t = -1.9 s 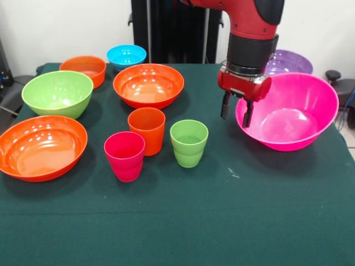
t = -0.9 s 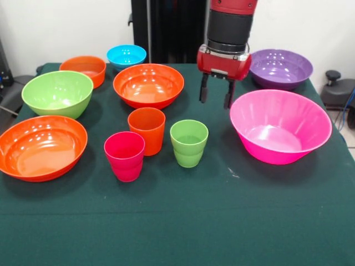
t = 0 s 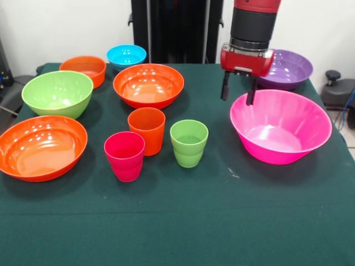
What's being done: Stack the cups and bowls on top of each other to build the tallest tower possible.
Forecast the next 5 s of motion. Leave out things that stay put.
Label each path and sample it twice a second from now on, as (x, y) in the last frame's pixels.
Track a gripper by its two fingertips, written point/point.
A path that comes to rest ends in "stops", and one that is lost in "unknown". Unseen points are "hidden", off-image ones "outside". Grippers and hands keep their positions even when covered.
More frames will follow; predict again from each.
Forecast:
large pink bowl: (281, 126) (276, 122) (256, 110) (252, 108) (254, 109) (264, 124) (275, 131) (276, 131) (276, 132) (279, 132) (281, 132)
gripper: (246, 106)/(228, 102) (231, 113)/(214, 108) (223, 119)/(207, 114) (229, 119)/(213, 114) (231, 119)/(215, 114) (237, 118)/(219, 114) (238, 116)/(221, 112) (229, 115)/(229, 115) (229, 115)/(229, 115) (233, 113)/(233, 113) (235, 112)/(235, 112)

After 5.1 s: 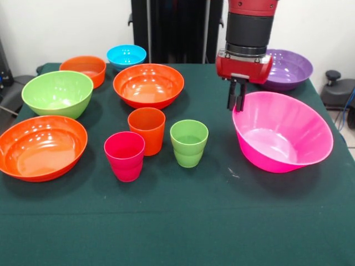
large pink bowl: (281, 132) (284, 132) (276, 129) (272, 123) (274, 114) (282, 105) (276, 97) (268, 96) (275, 99) (277, 99) (285, 93)
gripper: (235, 112)/(235, 112) (241, 110)/(241, 110) (246, 98)/(246, 98) (243, 88)/(243, 88) (246, 81)/(246, 81) (254, 72)/(254, 72) (239, 62)/(239, 62) (228, 61)/(228, 61) (240, 67)/(240, 67) (241, 70)/(241, 70) (246, 62)/(246, 62)

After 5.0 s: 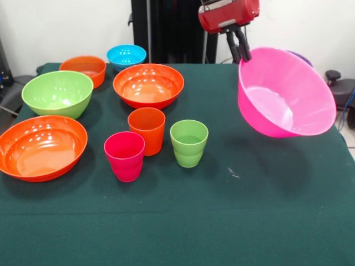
large pink bowl: (286, 93) (302, 88) (302, 85) (290, 85) (292, 75) (298, 64) (300, 55) (293, 49) (282, 49) (273, 49) (265, 50)
gripper: (246, 62)/(246, 62) (259, 59)/(259, 59) (259, 62)/(259, 62) (246, 62)/(246, 62) (245, 55)/(245, 55) (251, 41)/(251, 41) (253, 28)/(253, 28) (241, 24)/(241, 24) (230, 25)/(230, 25) (218, 27)/(218, 27) (211, 28)/(211, 28)

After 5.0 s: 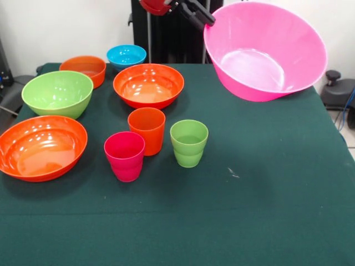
large pink bowl: (265, 50) (259, 49) (251, 50) (232, 56) (224, 58) (222, 60) (217, 63) (210, 66) (204, 68) (198, 72) (190, 78)
gripper: (211, 28)/(211, 28) (207, 27)/(207, 27) (195, 28)/(195, 28) (180, 34)/(180, 34) (173, 37)/(173, 37) (170, 40)/(170, 40) (164, 44)/(164, 44) (158, 47)/(158, 47) (151, 48)/(151, 48) (145, 55)/(145, 55) (135, 62)/(135, 62)

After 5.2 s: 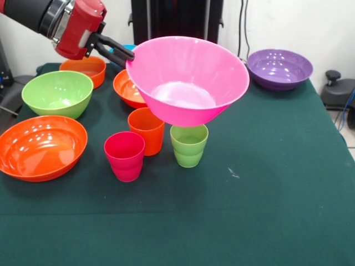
large pink bowl: (187, 80) (182, 83) (180, 84) (177, 86) (170, 89) (163, 89) (160, 97) (158, 114) stops
gripper: (133, 62)/(133, 62) (128, 65)/(128, 65) (126, 66)/(126, 66) (124, 67)/(124, 67) (116, 71)/(116, 71) (110, 72)/(110, 72) (106, 76)/(106, 77) (114, 72)/(104, 88) (114, 72)/(104, 88) (106, 65)/(96, 82) (90, 41)/(77, 56)

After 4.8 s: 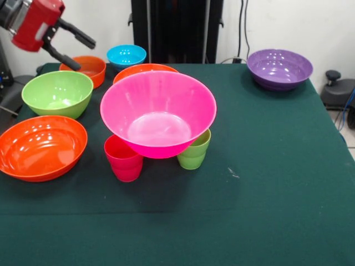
gripper: (95, 50)/(84, 66) (89, 44)/(72, 57) (99, 68)/(79, 76) (122, 49)/(102, 55) (124, 4)/(105, 7) (132, 13)/(114, 15) (137, 20)/(119, 21) (143, 40)/(126, 41) (143, 48)/(126, 49) (135, 55)/(118, 55) (120, 56)/(103, 56)

